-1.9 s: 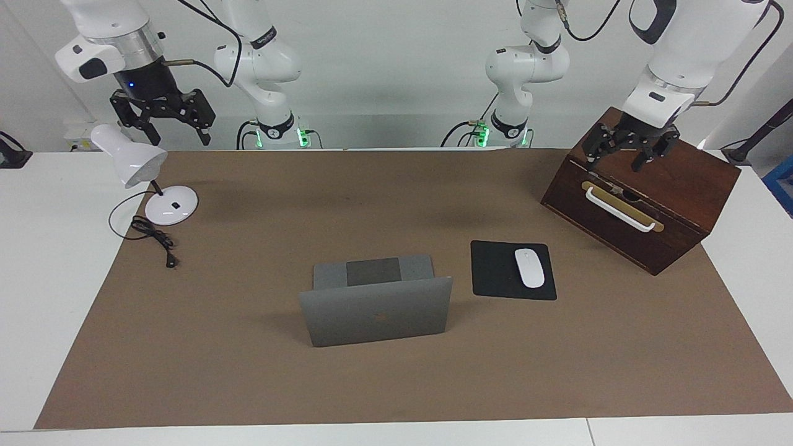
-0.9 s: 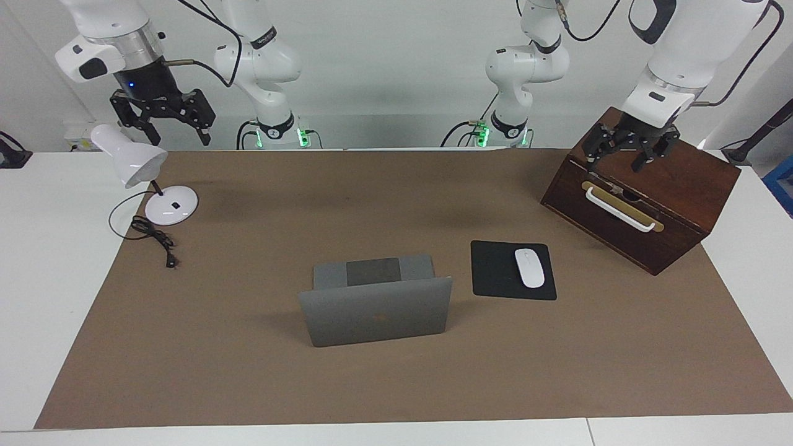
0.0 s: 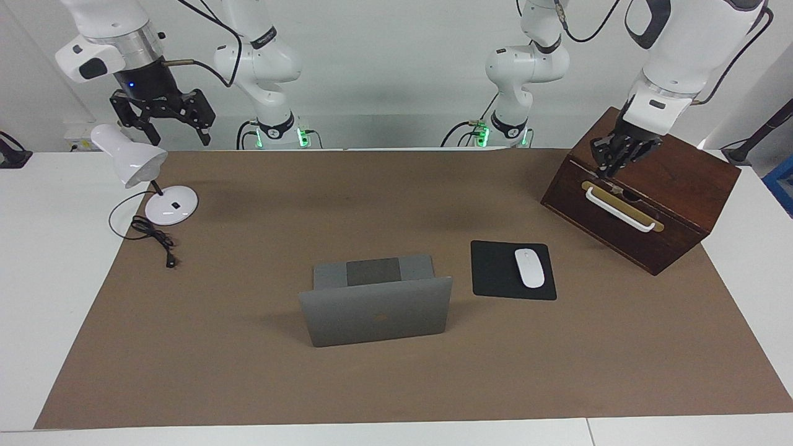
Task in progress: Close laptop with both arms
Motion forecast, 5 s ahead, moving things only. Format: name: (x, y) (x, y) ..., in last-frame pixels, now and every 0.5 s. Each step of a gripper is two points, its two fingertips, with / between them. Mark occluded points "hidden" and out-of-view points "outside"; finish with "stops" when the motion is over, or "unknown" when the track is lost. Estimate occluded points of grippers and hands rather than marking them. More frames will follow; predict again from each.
robot's left gripper: (601, 173)/(611, 172) (591, 173)/(591, 173) (553, 181)/(553, 181) (534, 189)/(534, 189) (510, 198)/(510, 198) (492, 214)/(492, 214) (477, 224)/(477, 223) (452, 233)/(452, 233) (443, 243)/(443, 243) (432, 246)/(432, 246) (437, 255)/(436, 255)
robot's right gripper: (159, 143)/(205, 143) (159, 143)/(205, 143) (164, 145)/(203, 145) (182, 151)/(185, 151) (183, 152)/(184, 152) (191, 155)/(191, 155) (194, 171)/(194, 171) (225, 194)/(225, 194) (243, 213)/(244, 213) (266, 235)/(266, 235) (283, 264)/(283, 264)

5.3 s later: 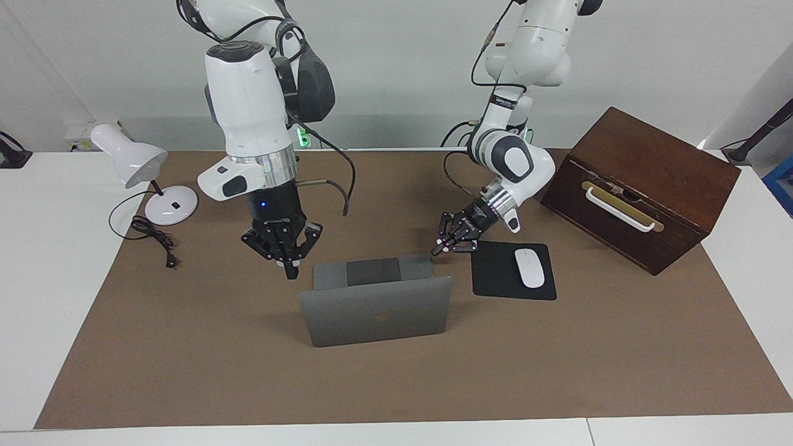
robot's left gripper: (437, 256)/(436, 256) (430, 264)/(430, 264) stops
robot's right gripper: (292, 276)/(292, 276) (313, 295)/(314, 295) (326, 309)/(327, 309) (346, 326)/(347, 326) (362, 324)/(363, 324) (362, 322)/(363, 322) (362, 313)/(362, 313) (361, 309)/(362, 309) (369, 301)/(370, 301) stops

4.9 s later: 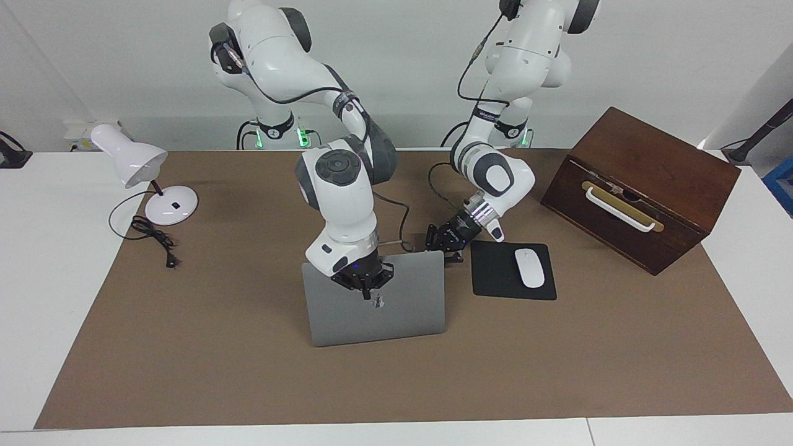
robot's right gripper: (367, 297)/(367, 297) (366, 293)/(366, 293) (367, 291)/(367, 291) (369, 290)/(369, 290) (368, 288)/(368, 288) (367, 287)/(367, 287) (366, 287)/(367, 287) (366, 287)/(366, 287) (365, 286)/(366, 286) (361, 287)/(361, 287) (353, 283)/(353, 283)

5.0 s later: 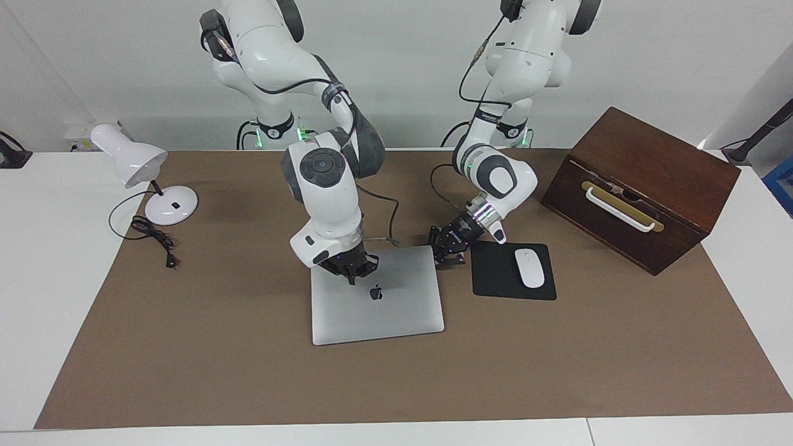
robot's left gripper: (427, 269)/(426, 268) (432, 272)/(432, 272) (442, 277)/(442, 277) (444, 279)/(444, 279) (446, 281)/(446, 281) (452, 284)/(452, 284) (453, 286)/(453, 285) (473, 292)/(473, 292) (519, 286)/(519, 286) (554, 262)/(554, 262) (575, 227)/(576, 227)
robot's right gripper: (353, 282)/(353, 282) (334, 281)/(335, 281) (311, 281)/(312, 281) (279, 279)/(280, 279) (252, 257)/(252, 257) (240, 245)/(240, 245) (218, 230)/(218, 229) (207, 207)/(208, 207) (201, 184)/(201, 184) (191, 168)/(208, 167) (174, 166)/(225, 166)

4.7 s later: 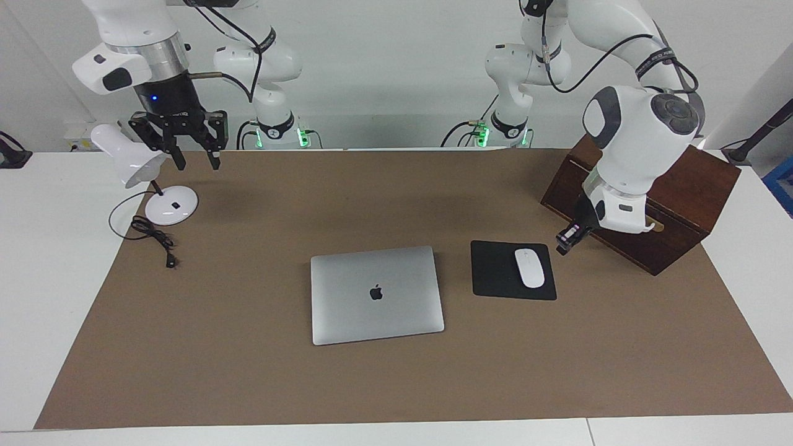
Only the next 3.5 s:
robot's left gripper: (564, 250)/(564, 250) (589, 212)/(589, 211) (597, 178)/(597, 178) (588, 180)/(600, 177) (578, 186)/(614, 178) (572, 180)/(611, 174) (581, 171)/(621, 166) (582, 172)/(623, 167)
robot's right gripper: (184, 167)/(214, 167) (176, 168)/(226, 168) (180, 170)/(229, 169) (178, 173)/(227, 173) (180, 172)/(228, 172) (183, 170)/(231, 168) (181, 167)/(229, 167) (174, 164)/(221, 164)

